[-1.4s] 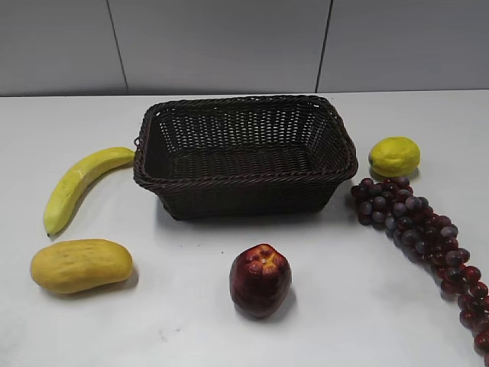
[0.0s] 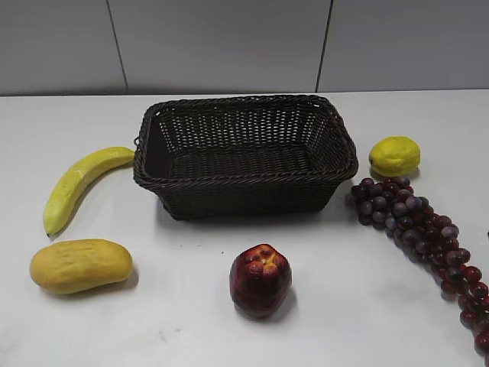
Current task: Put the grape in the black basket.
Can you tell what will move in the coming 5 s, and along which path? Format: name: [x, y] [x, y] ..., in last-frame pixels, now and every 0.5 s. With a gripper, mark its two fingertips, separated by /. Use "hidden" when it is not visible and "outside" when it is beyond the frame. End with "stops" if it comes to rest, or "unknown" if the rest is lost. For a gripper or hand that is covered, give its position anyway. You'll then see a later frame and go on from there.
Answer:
bunch of dark red grapes: [429, 243] [429, 243] [429, 244] [437, 228] [427, 129] [336, 54] [260, 126] [243, 138] stops
robot's right gripper: outside [434, 234]/[469, 213] [422, 252]/[449, 235] [453, 228]/[463, 220] [463, 50]/[469, 39] outside [245, 108]/[246, 100] [239, 129]/[247, 96] [325, 43]/[359, 29] [442, 102]/[485, 105] outside

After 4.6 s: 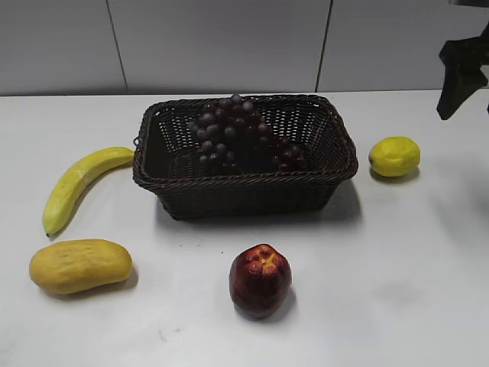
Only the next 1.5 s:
robot's right gripper: [451, 106]/outside outside outside outside

